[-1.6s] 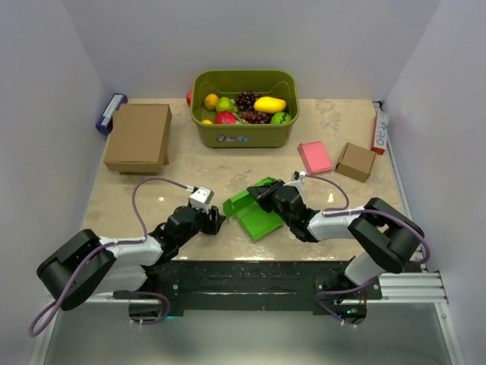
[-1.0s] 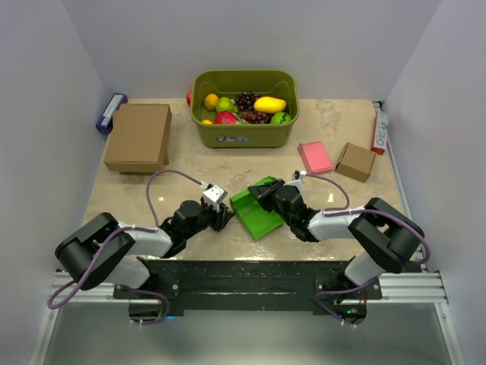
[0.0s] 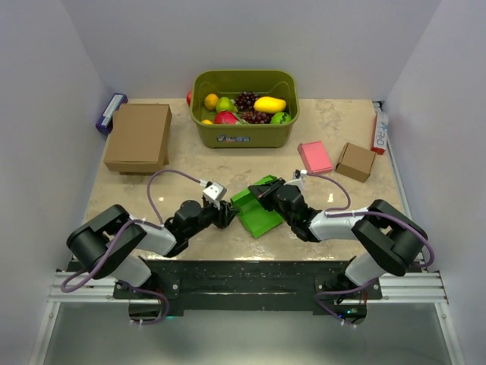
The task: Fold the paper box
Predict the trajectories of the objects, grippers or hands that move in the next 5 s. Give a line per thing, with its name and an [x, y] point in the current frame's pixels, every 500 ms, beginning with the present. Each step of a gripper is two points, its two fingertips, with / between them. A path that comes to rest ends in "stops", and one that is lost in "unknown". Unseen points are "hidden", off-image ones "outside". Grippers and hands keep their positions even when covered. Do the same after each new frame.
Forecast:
green paper box: [259, 207] [261, 208] [262, 209] [262, 209] [263, 210] [261, 211] [255, 214] [250, 216] [245, 218] stops
robot's left gripper: [232, 204]/[239, 209] [234, 206]/[239, 209] [239, 207]/[243, 209] [242, 205]/[246, 207] [244, 202]/[247, 203] [237, 200]/[239, 200] [229, 196]/[230, 197] [227, 198]/[229, 198] [226, 201]/[228, 202] [225, 201]/[226, 202] [223, 197]/[224, 198]
robot's right gripper: [250, 187]/[250, 187] [253, 190]/[253, 190] [257, 192]/[257, 192] [261, 192]/[261, 192] [262, 191]/[262, 191] [257, 193]/[257, 194] [249, 198]/[255, 206] [245, 188]/[252, 191] [241, 195]/[246, 195] [244, 196]/[249, 196] [247, 197]/[252, 198]

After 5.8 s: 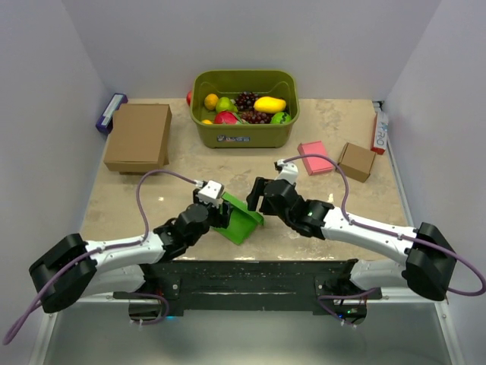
green paper box: [238, 218] [237, 219] [235, 219] [234, 220] [234, 219] [235, 218] [236, 219] [236, 220] [231, 228] [224, 229] [224, 229]
robot's left gripper: [215, 199]/[232, 206] [205, 191]/[224, 196] [215, 191]/[229, 195] [218, 188]/[229, 191] [220, 191]/[227, 193] [224, 191]/[227, 192] [225, 190]/[226, 191] [216, 188]/[227, 191] [199, 196]/[217, 198] [192, 203]/[211, 203] [189, 213]/[208, 210]
robot's right gripper: [248, 198]/[268, 199] [244, 202]/[264, 203] [251, 213]/[268, 214] [256, 215]/[267, 215] [258, 216]/[268, 216] [258, 217]/[268, 217] [261, 219]/[269, 219] [265, 216]/[265, 216] [253, 205]/[253, 205] [246, 207]/[262, 198] [239, 200]/[257, 195]

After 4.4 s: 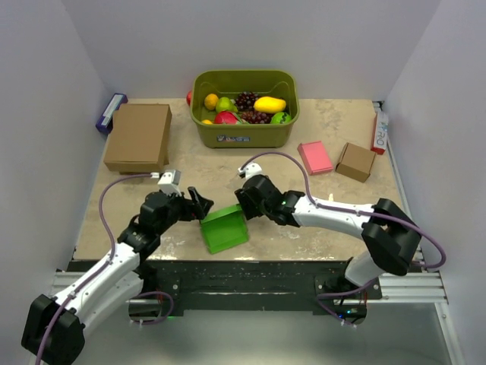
green paper box: [224, 229] [224, 229] [224, 229] [224, 229] [224, 229] [225, 230] [226, 230] [226, 229] [226, 228] [230, 226] [239, 223]
robot's left gripper: [193, 201]/[212, 202] [189, 212]/[207, 210] [191, 214]/[208, 212] [193, 221]/[210, 218] [195, 220]/[208, 218] [198, 219]/[206, 218] [199, 218]/[206, 218] [200, 218]/[206, 217] [194, 214]/[209, 214] [198, 180]/[214, 188] [225, 199]/[237, 218]
robot's right gripper: [246, 208]/[261, 199] [241, 200]/[259, 194] [220, 215]/[238, 207] [227, 213]/[243, 208] [229, 210]/[243, 206] [228, 208]/[239, 205] [225, 208]/[234, 206] [228, 208]/[233, 208] [228, 206]/[230, 207] [235, 201]/[237, 202] [242, 196]/[243, 197]

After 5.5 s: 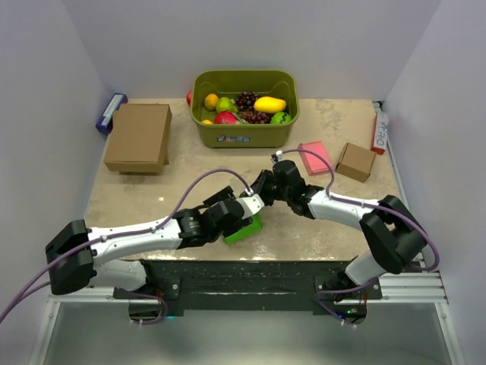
robot's left gripper: [220, 199]/[232, 217] [219, 204]/[225, 213] [221, 209]/[221, 210] [222, 210]/[222, 210] [216, 208]/[216, 208] [212, 206]/[212, 206] [213, 206]/[213, 206] [214, 206]/[214, 206] [217, 210]/[217, 210] stops
robot's right gripper: [242, 196]/[243, 196] [241, 195]/[242, 196] [244, 197]/[250, 201] [264, 189]/[273, 190] [256, 210]/[262, 208] [259, 226]/[263, 224] [262, 234]/[268, 233] [263, 215]/[276, 212] [254, 210]/[262, 209] [250, 205]/[257, 204] [253, 205]/[261, 204]

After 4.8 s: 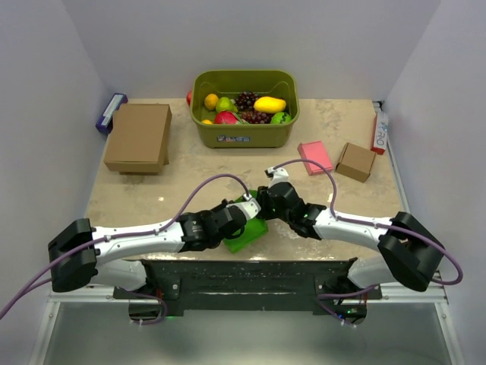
robot's left gripper: [218, 210]/[218, 210] [219, 210]/[219, 210] [219, 211]/[219, 211] [218, 213]/[218, 213] [219, 212]/[219, 212] [221, 213]/[221, 213] [223, 215]/[223, 215] [222, 219]/[222, 219] [224, 215]/[224, 215] [218, 214]/[218, 214] [218, 212]/[218, 212]
robot's right gripper: [252, 206]/[260, 205] [254, 206]/[259, 205] [248, 208]/[250, 207] [245, 215]/[247, 215] [259, 206]/[274, 204] [258, 209]/[273, 204] [258, 205]/[260, 204] [253, 217]/[255, 216] [251, 215]/[264, 211] [255, 229]/[268, 226] [260, 236]/[266, 235]

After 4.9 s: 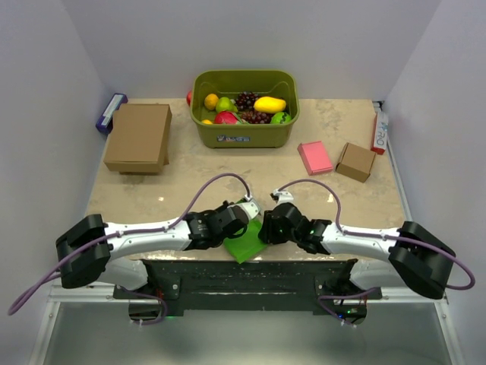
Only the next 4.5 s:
robot's right gripper: [259, 235]/[266, 234] [257, 234]/[265, 233] [272, 204]/[286, 205] [265, 204]/[277, 204] [253, 210]/[262, 209] [249, 215]/[256, 213] [254, 216]/[263, 214] [258, 221]/[265, 219] [269, 214]/[276, 213] [259, 218]/[263, 217]

